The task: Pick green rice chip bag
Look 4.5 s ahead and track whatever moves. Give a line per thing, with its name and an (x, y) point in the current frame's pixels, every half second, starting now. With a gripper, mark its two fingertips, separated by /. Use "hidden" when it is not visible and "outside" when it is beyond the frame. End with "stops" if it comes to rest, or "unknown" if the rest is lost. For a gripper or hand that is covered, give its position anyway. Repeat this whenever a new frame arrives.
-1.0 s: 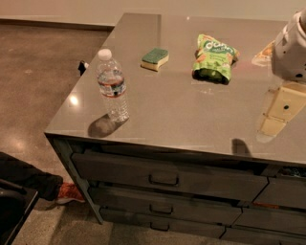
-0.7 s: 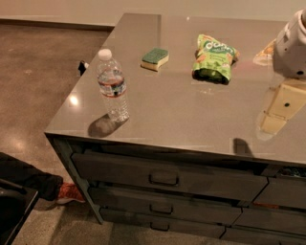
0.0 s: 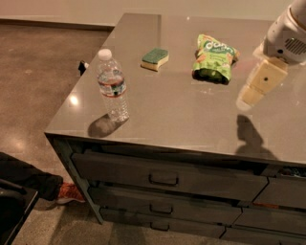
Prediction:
green rice chip bag: (214, 59) (214, 59) (214, 59) (214, 59) (214, 59) (214, 59) (214, 59) (212, 59) (209, 59) (213, 53)
robot gripper: (241, 107)/(254, 53) (233, 95)/(254, 49) (224, 82)/(254, 44) (222, 74)/(255, 40) (220, 68)/(252, 39) (212, 69)/(244, 43) (204, 73)/(233, 51) (201, 73)/(228, 55) (197, 73)/(223, 58) (205, 65)/(219, 55)

